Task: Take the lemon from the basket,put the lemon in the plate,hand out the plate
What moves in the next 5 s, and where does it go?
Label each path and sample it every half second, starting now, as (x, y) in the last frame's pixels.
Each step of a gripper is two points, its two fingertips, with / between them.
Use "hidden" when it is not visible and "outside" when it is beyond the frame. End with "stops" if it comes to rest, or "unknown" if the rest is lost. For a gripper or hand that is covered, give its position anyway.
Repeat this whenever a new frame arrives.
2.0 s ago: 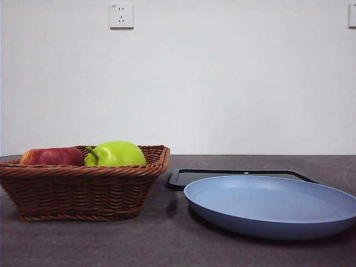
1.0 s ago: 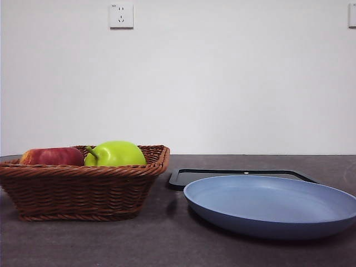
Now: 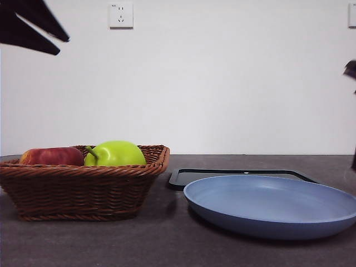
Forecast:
yellow lemon: hidden hidden hidden hidden hidden (150, 53) (235, 76) (258, 128) (266, 134) (255, 120) (246, 152)
blue plate: (272, 207) (272, 207) (270, 189) (278, 163) (279, 161) (279, 161) (272, 155) (274, 160) (274, 159) (259, 137) (249, 163)
left gripper: (69, 40)/(59, 53) (83, 32)/(60, 61) (87, 49)/(60, 74) (101, 109)/(71, 120) (128, 129)/(98, 133) (160, 62)/(125, 73) (259, 72)/(211, 80) (284, 129)/(232, 126) (279, 99)/(228, 112) outside outside
right gripper: (353, 169)/(355, 175) (324, 205)/(355, 214) (334, 185)/(345, 196) (345, 155)/(354, 167) (346, 154)/(355, 165) (346, 154)/(355, 165) (342, 153)/(352, 164) (346, 156)/(355, 168) (347, 155)/(355, 167) (318, 132)/(327, 139) (296, 159)/(302, 164)

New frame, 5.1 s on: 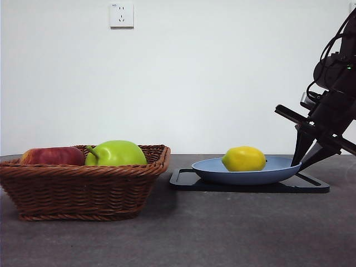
left gripper: outside outside outside (52, 15)/(48, 18) (13, 17)/(9, 21) (8, 9)/(4, 13) outside outside outside outside outside
right gripper: (292, 166)/(298, 171) (288, 166)/(301, 173) (311, 77)/(321, 81) (317, 8)/(320, 9) outside outside outside outside outside outside outside

